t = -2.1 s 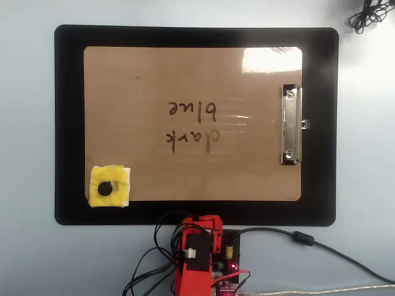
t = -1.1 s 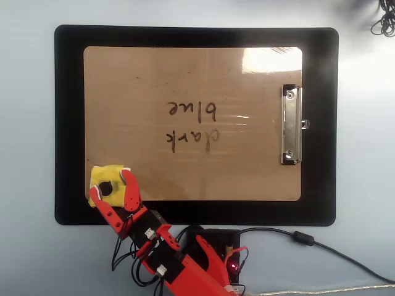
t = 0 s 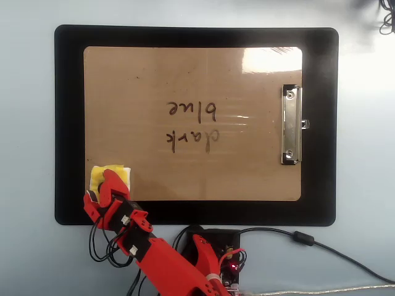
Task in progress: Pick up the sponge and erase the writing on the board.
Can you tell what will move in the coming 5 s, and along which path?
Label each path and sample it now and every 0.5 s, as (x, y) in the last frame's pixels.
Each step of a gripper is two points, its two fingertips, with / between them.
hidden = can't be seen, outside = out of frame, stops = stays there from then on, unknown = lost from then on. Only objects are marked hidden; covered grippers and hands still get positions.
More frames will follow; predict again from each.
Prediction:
yellow sponge with black knob: (109, 186) (109, 186) (112, 184) (116, 182) (121, 179) (146, 160) (177, 136) (197, 128) (202, 144) (208, 160) (212, 163)
red robot gripper: (89, 192)/(106, 173) (93, 190)/(108, 170) (96, 186)/(111, 168) (103, 183)/(117, 167) (109, 181)/(122, 167) (136, 156)/(148, 147) (167, 127)/(178, 122) (189, 115)/(199, 113) (196, 130)/(206, 129) (203, 146)/(214, 146) (208, 149)/(219, 150)

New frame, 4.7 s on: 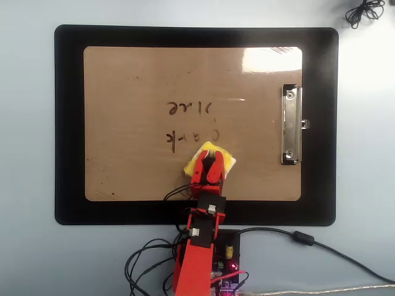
yellow sponge with black knob: (210, 166) (213, 161) (217, 157) (216, 170) (209, 158) (200, 153) (207, 126) (210, 142) (192, 119) (180, 115) (177, 141)
red robot gripper: (206, 152)/(217, 152) (210, 147)/(221, 148) (214, 142)/(224, 143) (214, 156)/(223, 158) (206, 142)/(216, 144) (196, 139)/(207, 139) (204, 111)/(215, 112) (207, 128)/(218, 129) (188, 105)/(199, 105) (175, 101)/(187, 100) (171, 128)/(183, 126)

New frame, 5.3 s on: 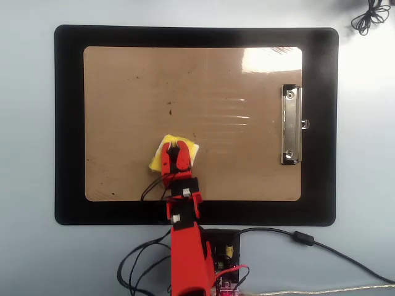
yellow sponge with black knob: (174, 157) (175, 173) (180, 165) (198, 168) (204, 164) (212, 150) (195, 145) (172, 142) (102, 179) (107, 183) (106, 184)
red robot gripper: (168, 143)/(179, 141) (169, 160)/(180, 158) (174, 152)/(185, 150) (193, 154)/(204, 154) (199, 149)/(210, 150) (209, 135)/(220, 136) (191, 130)/(202, 130) (166, 128)/(177, 127) (91, 167)/(102, 162) (88, 176)/(101, 166) (103, 159)/(126, 149)

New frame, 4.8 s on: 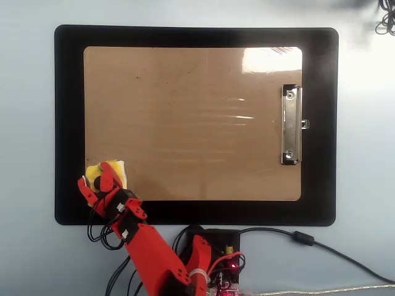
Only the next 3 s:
red robot gripper: (82, 178)/(102, 163) (133, 130)/(161, 127) (181, 193)/(187, 199) (185, 202)/(190, 205) (186, 205)/(191, 207) (187, 208)/(193, 210) (192, 220)/(199, 220)

